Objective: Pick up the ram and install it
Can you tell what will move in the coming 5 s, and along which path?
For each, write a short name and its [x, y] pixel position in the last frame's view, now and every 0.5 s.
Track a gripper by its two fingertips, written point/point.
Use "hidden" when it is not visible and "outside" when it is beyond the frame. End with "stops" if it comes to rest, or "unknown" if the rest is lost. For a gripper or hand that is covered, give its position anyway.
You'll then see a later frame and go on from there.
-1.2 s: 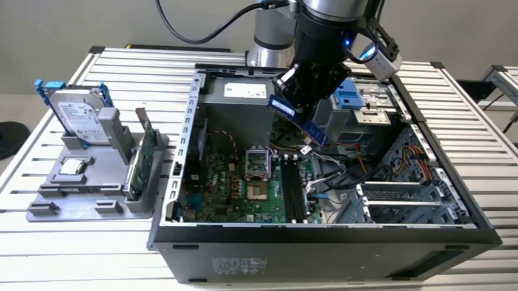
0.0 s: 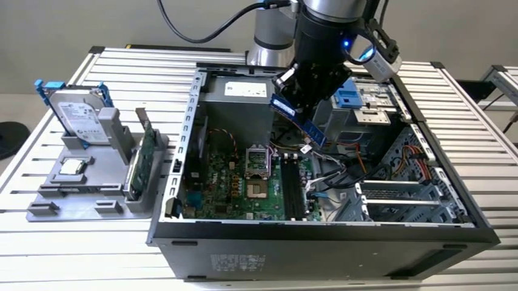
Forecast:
blue RAM stick: [297, 120] [304, 122] [309, 124] [312, 126] [312, 127] [312, 128] stops
gripper: [302, 120]/[302, 120] [305, 120]/[305, 120] [310, 122]/[310, 122] [312, 125]/[312, 125] [312, 126]/[312, 126] stops

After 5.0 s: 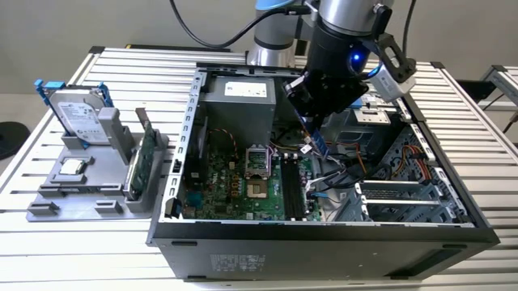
blue RAM stick: [311, 131] [311, 131] [311, 133] [311, 135] [311, 137] [311, 139] [311, 141] stops
gripper: [312, 129]/[312, 129] [312, 130]/[312, 130] [311, 131]/[311, 131] [311, 133]/[311, 133] [310, 135]/[310, 135] [310, 136]/[310, 136] [309, 138]/[309, 138] stops

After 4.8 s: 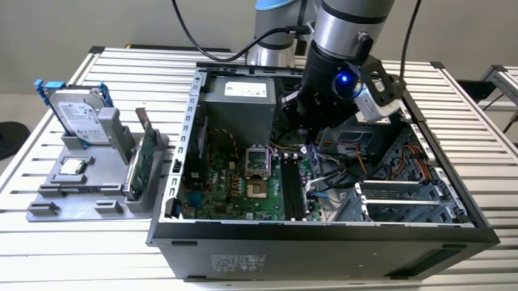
blue RAM stick: [309, 145] [309, 145] [309, 145] [308, 146] [308, 149] [307, 151] [306, 153] [306, 155] stops
gripper: [308, 141]/[308, 141] [308, 141]/[308, 141] [308, 141]/[308, 141] [307, 143]/[307, 143] [307, 144]/[307, 144] [306, 146]/[306, 146] [306, 149]/[306, 149] [305, 151]/[305, 151] stops

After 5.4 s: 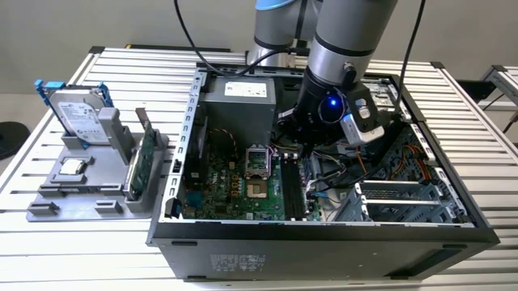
blue RAM stick: [304, 159] [304, 161] [304, 163] [303, 165] [303, 167] [303, 170] [302, 172] [303, 173] [303, 175] stops
gripper: [305, 155]/[305, 155] [304, 156]/[304, 156] [304, 159]/[304, 159] [303, 161]/[303, 161] [303, 163]/[303, 163] [303, 166]/[303, 166] [303, 168]/[303, 168] [304, 169]/[304, 169] [304, 172]/[304, 172] [304, 175]/[304, 175] [304, 176]/[304, 176]

